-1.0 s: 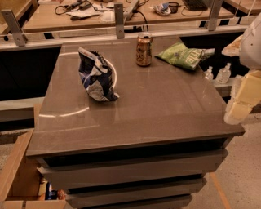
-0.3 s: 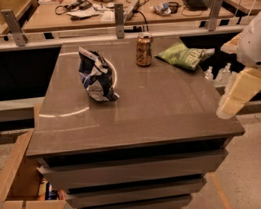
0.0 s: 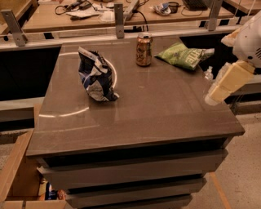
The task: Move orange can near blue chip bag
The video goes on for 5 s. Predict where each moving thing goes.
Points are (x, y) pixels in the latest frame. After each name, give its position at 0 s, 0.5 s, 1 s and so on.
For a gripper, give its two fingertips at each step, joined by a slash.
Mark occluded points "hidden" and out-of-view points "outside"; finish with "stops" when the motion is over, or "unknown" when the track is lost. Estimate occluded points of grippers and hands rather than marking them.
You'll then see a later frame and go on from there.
robot gripper: (210, 102)/(223, 41) (198, 84)/(222, 34) (191, 78)/(218, 37) (186, 74)/(212, 39) (179, 71)/(206, 37) (168, 67)/(192, 36) (157, 64)/(179, 36) (147, 61)/(170, 35) (139, 58)/(162, 35) (137, 54)/(150, 38) (137, 54)/(147, 41)

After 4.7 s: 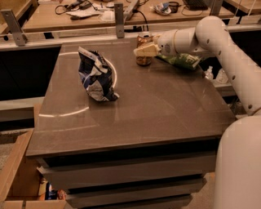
orange can: (144, 49) (145, 52) (146, 55) (139, 64) (132, 73) (128, 75) (126, 76) (126, 77) stops
robot gripper: (136, 53)/(146, 39) (137, 55)/(147, 42) (138, 58)/(149, 44) (132, 68)/(142, 52) (125, 78)/(135, 60) (121, 80)/(132, 62) (119, 81)/(130, 63) (120, 85)/(129, 62) (125, 93)/(130, 58) (135, 88)/(141, 52) (150, 78)/(161, 42)

